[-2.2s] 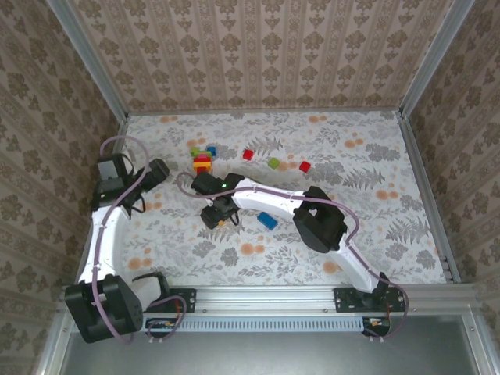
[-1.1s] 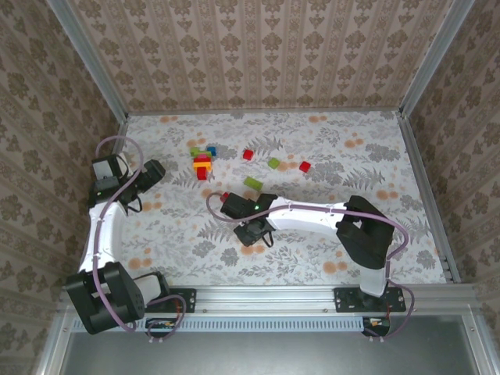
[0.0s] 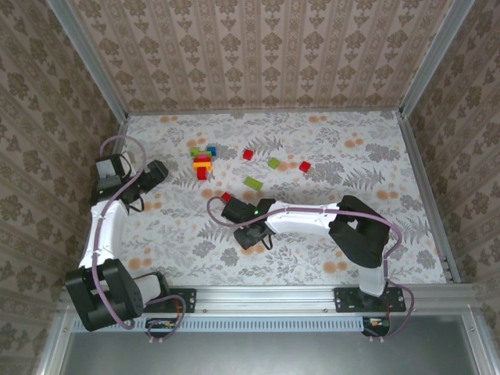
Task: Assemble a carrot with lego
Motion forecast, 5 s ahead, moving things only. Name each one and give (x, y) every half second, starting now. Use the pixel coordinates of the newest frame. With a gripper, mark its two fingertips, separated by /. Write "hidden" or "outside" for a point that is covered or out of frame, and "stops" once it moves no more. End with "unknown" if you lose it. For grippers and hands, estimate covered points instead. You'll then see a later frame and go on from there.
robot's right gripper: (245, 240)/(255, 233) (247, 235)/(262, 223) (265, 218)/(280, 207) (264, 223)/(278, 212) (266, 225)/(276, 217) (264, 222)/(275, 215) (264, 223)/(274, 215) (264, 223)/(274, 216) (266, 223)/(274, 217) (266, 219)/(273, 215) (252, 230)/(259, 226)

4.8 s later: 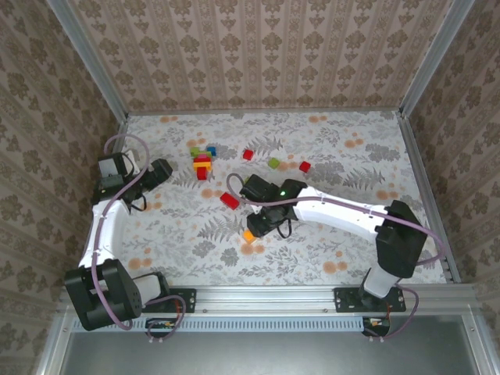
long blue lego brick: hidden (253, 231) (251, 234) (250, 234) (250, 235) (250, 236) hidden (253, 243) stops
robot's right gripper: (256, 230)/(263, 225) (249, 233)/(256, 228) (248, 236)/(254, 231) (246, 236)/(253, 231) (246, 239)/(253, 233) (246, 239)/(253, 234) (251, 247)/(256, 241) (252, 253)/(263, 237) (227, 217)/(240, 201) (228, 205)/(241, 193) (226, 207)/(236, 197)

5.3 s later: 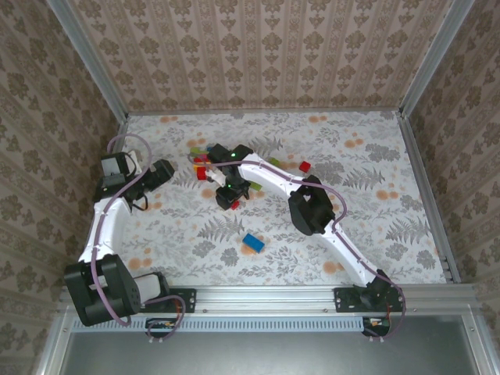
long red lego brick: (229, 201) hidden hidden hidden hidden hidden (254, 242) stops
robot's right gripper: (226, 207)/(235, 199) (233, 206)/(239, 200) (252, 226)/(259, 219) (252, 238)/(258, 231) (250, 241)/(257, 234) (252, 244)/(258, 237) (251, 246)/(257, 239) (251, 247)/(257, 240) (251, 249)/(257, 243) (252, 248)/(257, 241) (250, 245)/(253, 237)

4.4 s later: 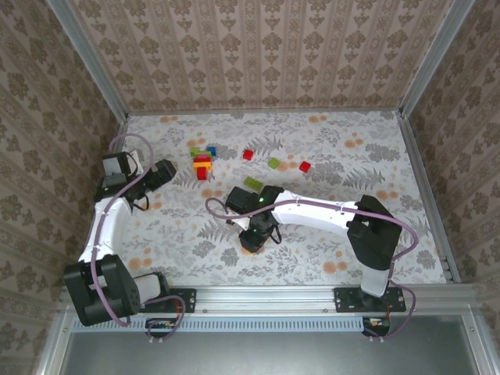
robot's right gripper: (251, 248)/(256, 241) (250, 244)/(254, 236) (249, 251)/(252, 242) (247, 245)/(255, 227) (242, 177)/(256, 163) (267, 159)/(282, 150) (267, 165)/(279, 158) (269, 165)/(277, 160) (272, 169)/(278, 166) (266, 194)/(273, 190) (257, 233)/(262, 226)

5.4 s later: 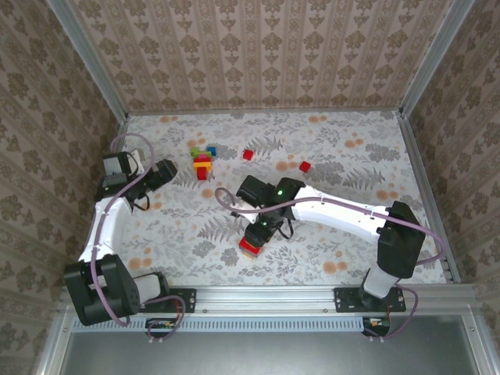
long red lego brick: (250, 246) (250, 246) (250, 246) (250, 246) (250, 246) (250, 246) (250, 247) (251, 246) (249, 239) (247, 231) (245, 230)
robot's right gripper: (253, 242)/(258, 235) (248, 246)/(253, 239) (247, 246)/(252, 240) (244, 245)/(249, 238) (245, 246)/(250, 240) (246, 248)/(250, 241) (245, 248)/(250, 240) (248, 250)/(251, 242) (243, 243)/(246, 235) (241, 229)/(247, 222) (240, 229)/(248, 221)

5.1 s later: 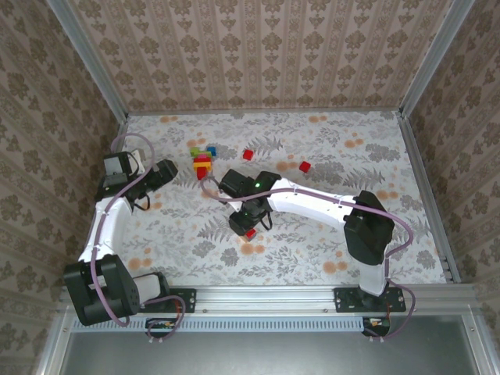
long green lego brick: hidden hidden (252, 183) (253, 183) (254, 183) (256, 184) (263, 189) (252, 223) (249, 224) (247, 225) (245, 225)
robot's right gripper: (239, 229)/(248, 221) (237, 225)/(250, 213) (245, 183)/(257, 171) (248, 183)/(259, 172) (249, 188)/(260, 177) (250, 185)/(256, 180) (258, 190)/(265, 186) (246, 222)/(253, 217) (243, 223)/(251, 218) (241, 225)/(248, 220) (239, 226)/(246, 221)

